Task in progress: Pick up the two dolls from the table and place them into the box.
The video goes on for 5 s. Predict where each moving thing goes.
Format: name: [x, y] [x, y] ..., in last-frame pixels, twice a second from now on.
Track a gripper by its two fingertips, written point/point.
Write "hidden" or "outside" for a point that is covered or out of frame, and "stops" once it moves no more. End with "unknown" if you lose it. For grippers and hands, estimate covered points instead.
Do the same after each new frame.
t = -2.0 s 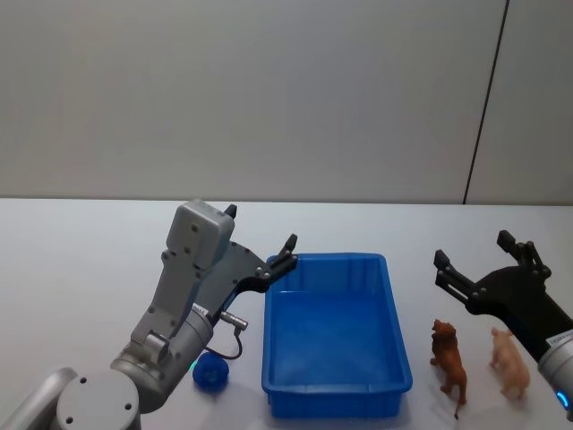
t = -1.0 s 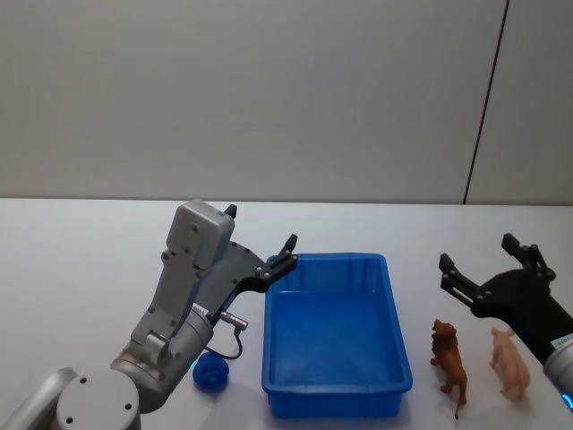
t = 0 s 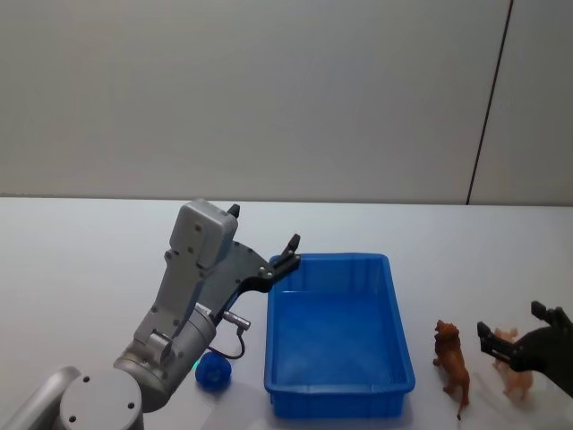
pink toy pig: [510, 363] [510, 363] [510, 363] [506, 357] [487, 336] [459, 302] [431, 267] [375, 295] [312, 348] [308, 354] [308, 354]
robot's right gripper: [476, 326]/[527, 306] [481, 349]/[530, 329] [481, 368]/[528, 351] [481, 370]/[508, 361] [483, 342]/[501, 336] [474, 285]/[493, 278] [424, 267]/[441, 257] [370, 299]/[385, 287] [343, 318]/[376, 293] [358, 308]/[401, 278] [407, 321]/[453, 294]

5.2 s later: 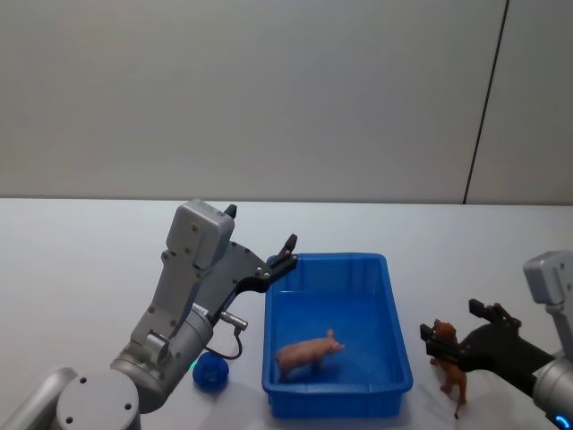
brown toy lion: [449, 360] [449, 360] [448, 360] [448, 353] [440, 328] [420, 289] [378, 298] [339, 332] [337, 327] stops
robot's left gripper: [230, 212]/[287, 241] [230, 212]/[287, 241] [230, 212]/[287, 241] [230, 212]/[287, 241] [230, 212]/[287, 241] [230, 212]/[287, 241] [230, 212]/[287, 241] [230, 212]/[287, 241] [230, 212]/[287, 241] [230, 214]/[286, 242] [216, 237]/[272, 266]
robot's right gripper: [421, 328]/[467, 303] [434, 348]/[479, 328] [426, 357]/[463, 341] [434, 348]/[452, 341] [436, 321]/[454, 315] [419, 276]/[438, 267] [371, 275]/[389, 264] [341, 292]/[377, 269] [370, 284]/[413, 257] [409, 288]/[452, 262] [421, 290]/[464, 264]

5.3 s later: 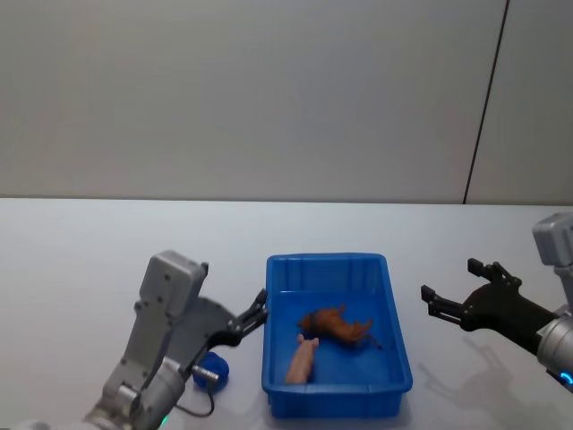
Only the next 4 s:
round blue toy: [210, 372] [210, 372] [210, 372] [212, 371] [213, 367] [220, 350] [248, 307] [268, 308] [282, 340]
robot's left gripper: [202, 270]/[258, 295] [191, 316]/[243, 338] [184, 339]/[234, 361] [188, 354]/[229, 374] [201, 365]/[219, 375] [202, 350]/[213, 356] [225, 298]/[234, 304] [286, 273]/[303, 287] [295, 250]/[334, 283]

